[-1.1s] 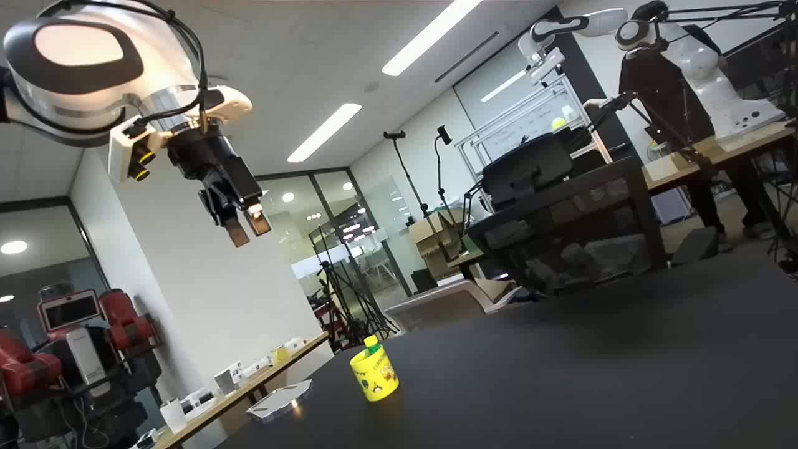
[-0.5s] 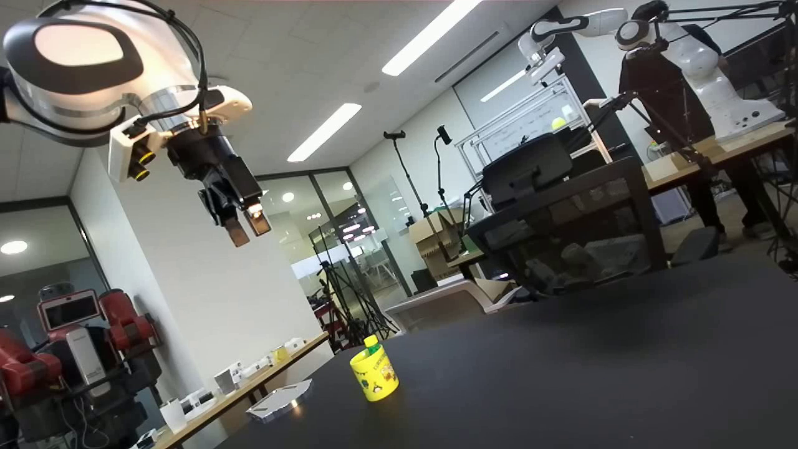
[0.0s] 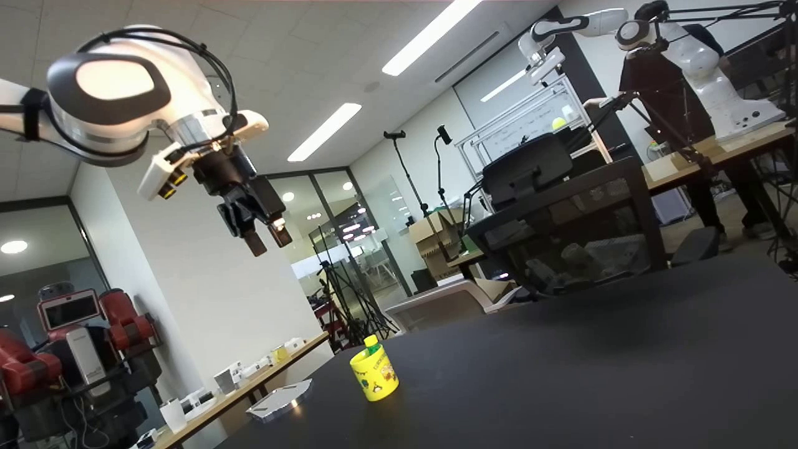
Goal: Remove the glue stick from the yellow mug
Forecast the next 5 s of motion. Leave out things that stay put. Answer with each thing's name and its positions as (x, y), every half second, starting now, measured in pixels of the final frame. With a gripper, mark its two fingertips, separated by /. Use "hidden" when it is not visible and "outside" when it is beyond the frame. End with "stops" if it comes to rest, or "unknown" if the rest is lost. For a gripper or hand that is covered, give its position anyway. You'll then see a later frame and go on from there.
green and yellow glue stick: (379, 360) (379, 360) (379, 360) (379, 360) (379, 360) (379, 360) (379, 360) (379, 360) (379, 360) (379, 360) (373, 338)
black robot gripper: (261, 253)/(286, 243) (295, 268)/(318, 259) (330, 284)/(351, 275) (347, 289)/(366, 281) (358, 301)/(376, 294) (363, 314)/(381, 307) (364, 326)/(382, 319) (365, 337)/(382, 330) (367, 340)/(385, 334) (368, 342)/(383, 338) (363, 321)/(372, 319)

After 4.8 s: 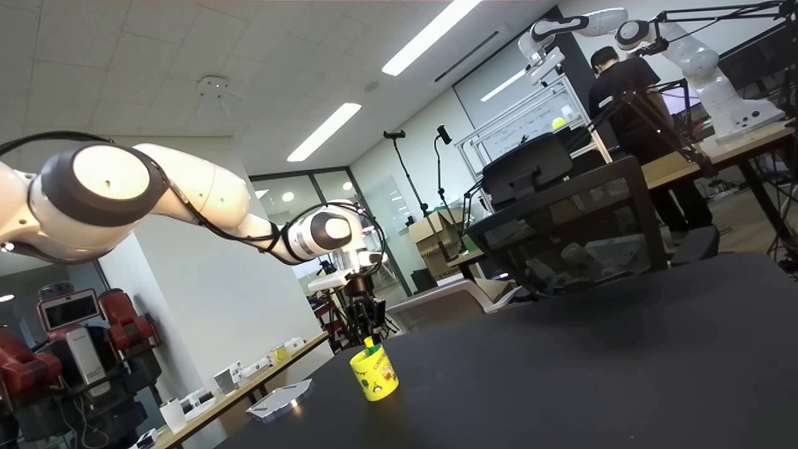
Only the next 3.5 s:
green and yellow glue stick: (379, 360) (363, 304) (370, 286) (377, 313) (369, 371) (373, 395) (375, 408) (375, 409)
black robot gripper: (369, 342)/(378, 340) (353, 289)/(363, 287) (358, 271)/(368, 268) (363, 296)/(374, 292) (354, 351)/(366, 347) (357, 372)/(368, 368) (354, 381)/(370, 378) (348, 378)/(373, 373)

